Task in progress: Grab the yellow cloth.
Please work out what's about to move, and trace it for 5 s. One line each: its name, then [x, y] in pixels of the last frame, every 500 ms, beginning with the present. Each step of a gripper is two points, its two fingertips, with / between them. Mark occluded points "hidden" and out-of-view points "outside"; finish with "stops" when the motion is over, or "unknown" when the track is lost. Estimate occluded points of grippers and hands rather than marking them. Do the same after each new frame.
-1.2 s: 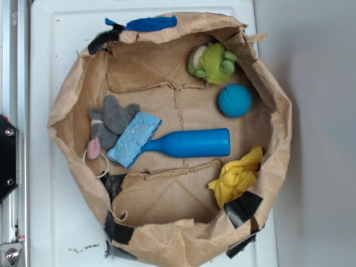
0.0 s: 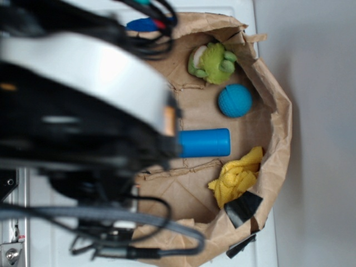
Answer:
yellow cloth: [237, 178] [237, 178] [237, 178] [237, 178] [237, 179] [237, 181] [238, 182] [238, 183] [238, 184] [240, 186] [235, 186]
blue plastic bottle: [189, 144] [189, 144] hidden [189, 144] hidden hidden hidden hidden [194, 136] [195, 135] [192, 131]
robot's right gripper: [136, 126]/[128, 211] [180, 152]/[147, 228] [184, 145]/[155, 217] [191, 124]/[167, 183] [195, 132]/[170, 185] [218, 158]/[194, 210] [237, 168]/[211, 216] [238, 167]/[212, 214] [232, 172]/[207, 217] [244, 181]/[219, 221] [233, 189]/[218, 215]

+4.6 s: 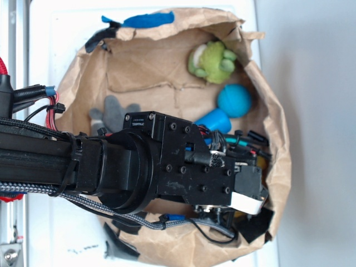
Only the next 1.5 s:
yellow cloth: [240, 187] [234, 186] [229, 179] [225, 164]
blue plastic bottle: [195, 135] [191, 130] [189, 128] [188, 128]
robot's right gripper: [243, 183]/[221, 221] [229, 187]/[215, 211] [192, 168]/[184, 187] [176, 145]/[170, 167]

